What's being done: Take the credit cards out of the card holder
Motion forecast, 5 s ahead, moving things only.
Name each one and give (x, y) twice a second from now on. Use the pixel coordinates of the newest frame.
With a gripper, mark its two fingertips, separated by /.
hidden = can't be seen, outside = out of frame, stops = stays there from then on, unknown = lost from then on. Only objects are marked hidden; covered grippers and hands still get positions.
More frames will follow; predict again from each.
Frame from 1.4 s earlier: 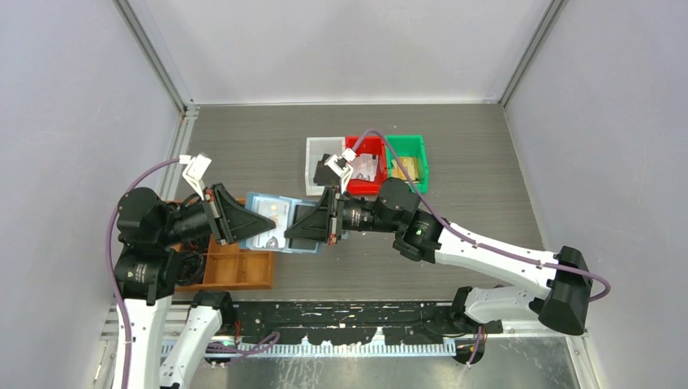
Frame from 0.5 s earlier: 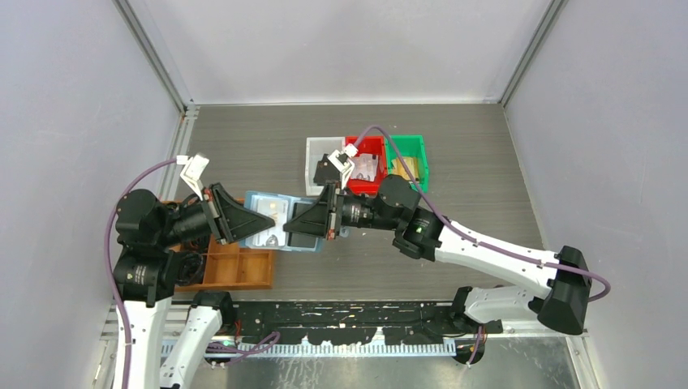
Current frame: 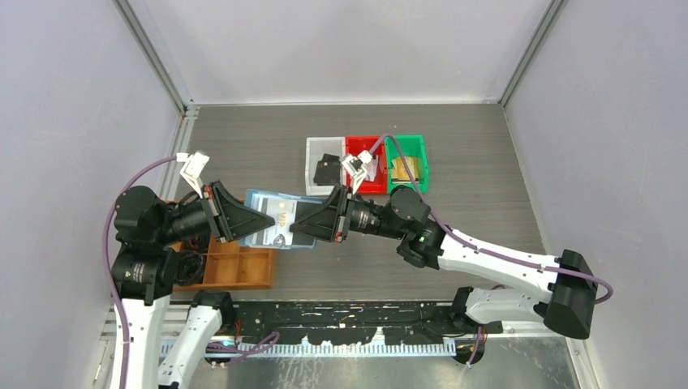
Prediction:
blue card holder: (282, 220) (278, 219) (274, 219) (270, 220) (270, 225) (271, 225) (273, 212) (269, 193) (271, 197) (282, 226) (292, 252)
silver-white credit card: (278, 221) (314, 192) (349, 164) (363, 156) (363, 161) (363, 166) stops
black credit card: (304, 224) (298, 222) (292, 220) (286, 222) (285, 227) (287, 228) (291, 213) (289, 191) (290, 193) (294, 217) (297, 239)
robot's left gripper: (273, 216)/(274, 218) (272, 214)/(273, 216) (267, 217)/(269, 220) (256, 218)/(259, 221) (257, 221)/(260, 224) (258, 222)/(261, 225) (259, 205)/(262, 207) (256, 186)/(258, 187) (257, 185)/(259, 185) (251, 193)/(261, 200) (258, 221)/(266, 240)
robot's right gripper: (291, 224)/(291, 222) (287, 219)/(287, 219) (365, 172)/(365, 171) (365, 165)/(365, 165) (361, 162)/(362, 162) (357, 163)/(368, 163) (344, 134)/(366, 132) (327, 197)/(333, 193) (286, 203)/(289, 199) (294, 207)/(294, 206) (306, 254)/(307, 253)

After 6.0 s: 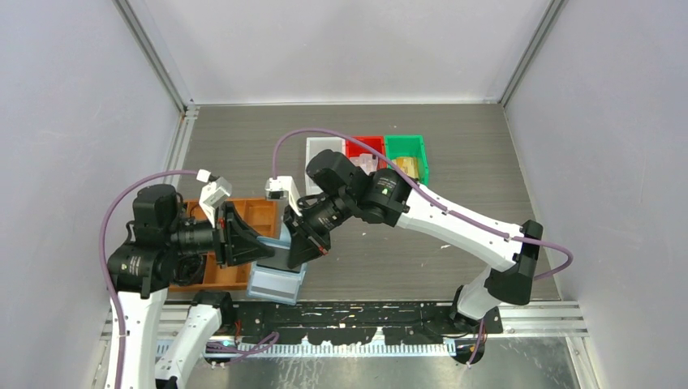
blue card holder: (276, 270) (280, 254) (283, 239) (286, 249) (290, 260) (287, 243) (284, 226) (281, 209) (282, 209) (283, 210) (285, 216)
black credit card: (278, 254) (280, 238) (282, 222) (279, 236) (276, 251) (275, 237) (273, 221) (271, 205) (272, 205) (274, 207) (278, 212)
robot's left gripper: (274, 245)/(275, 250) (276, 244)/(276, 245) (272, 215)/(272, 216) (274, 233)/(275, 242) (276, 246)/(275, 251) (276, 249)/(276, 250) (271, 213)/(272, 213) (272, 205)/(273, 205) (275, 207)/(275, 207) stops
robot's right gripper: (289, 266)/(289, 264) (283, 262)/(284, 250) (288, 223)/(288, 222) (283, 237)/(283, 236) (279, 247)/(279, 246) (273, 239)/(276, 229) (308, 185)/(313, 184) (282, 218)/(286, 219) (280, 213)/(281, 213) (281, 214)/(281, 214) (286, 219)/(286, 219)

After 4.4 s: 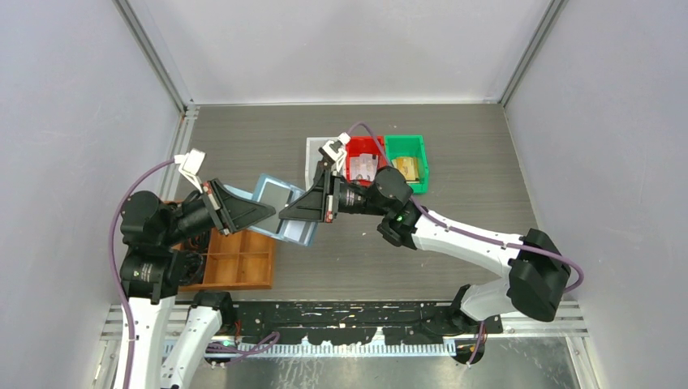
blue card holder: (283, 210) (285, 216) (282, 214) (282, 214) (281, 213) (277, 210) (273, 225) (275, 232) (275, 234) stops
black credit card: (273, 206) (277, 212) (279, 213) (284, 217) (288, 219) (335, 190) (333, 163) (328, 164) (328, 170) stops
robot's left gripper: (274, 207)/(274, 207) (277, 211)/(277, 211) (275, 209)/(275, 209) (274, 210)/(275, 210) (273, 208)/(273, 208) (268, 207)/(268, 207) (263, 226)/(264, 228) (264, 233)/(265, 234) stops
robot's right gripper: (280, 214)/(280, 214) (286, 219)/(286, 219) (287, 220)/(287, 220) (291, 225)/(290, 225) (286, 223)/(286, 223) (339, 204)/(339, 204) (333, 161)/(333, 161) (328, 165)/(328, 165) (320, 168)/(328, 168) (323, 161)/(342, 153) (331, 237)/(333, 215)

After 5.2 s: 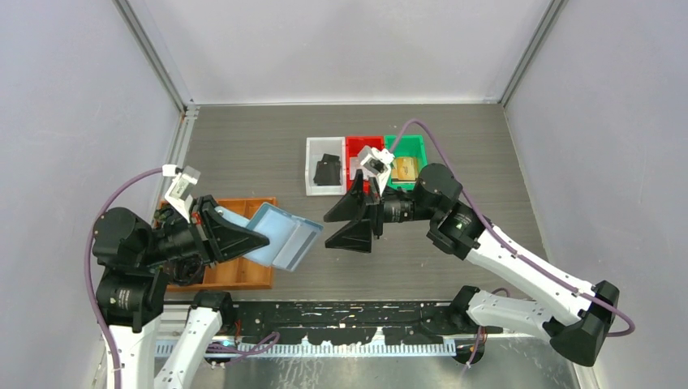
robot's right gripper: (325, 242)/(324, 218) (316, 249)/(318, 228) (313, 242)/(314, 222) (305, 242)/(306, 222) (297, 238)/(299, 220) (320, 261)/(313, 236) (315, 252)/(313, 236) (307, 240)/(307, 227) (305, 249)/(304, 230) (304, 246)/(302, 231) (301, 244)/(300, 231)

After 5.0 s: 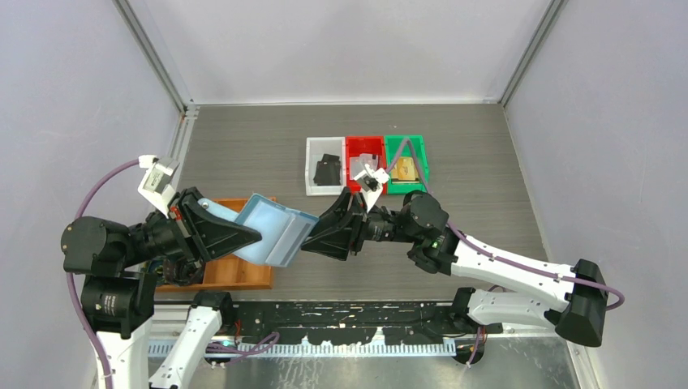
robot's right gripper: (301, 244)/(300, 231) (292, 249)/(291, 231) (287, 249)/(285, 226) (296, 252)/(291, 228) (308, 255)/(305, 243) (305, 253)/(303, 248) (306, 258)/(304, 252) (299, 244)/(298, 236) (280, 240)/(282, 216) (272, 245)/(275, 225) (277, 234)/(279, 231)

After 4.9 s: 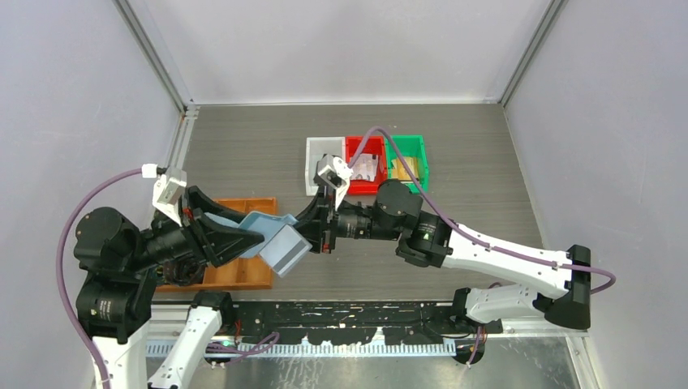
blue card holder: (274, 241) (272, 214) (256, 216) (263, 220) (269, 229) (275, 233) (275, 236) (282, 234) (287, 227) (281, 215) (279, 210)
robot's left gripper: (258, 218)/(264, 232) (255, 218)/(268, 243) (251, 214)/(269, 243) (246, 210)/(254, 220) (248, 215)/(255, 225) (260, 219)/(267, 234) (261, 221)/(266, 233) (264, 226)/(265, 227) (270, 220)/(270, 221) (261, 204)/(262, 204) (266, 207)/(266, 207)
robot's right gripper: (276, 236)/(277, 233) (276, 203)/(280, 200) (262, 205)/(267, 203) (260, 212)/(265, 209) (279, 225)/(283, 222) (282, 234)/(285, 231) (282, 237)/(284, 234) (289, 236)/(291, 233) (288, 233)/(297, 223) (325, 191)/(330, 186) (285, 211)/(288, 213)

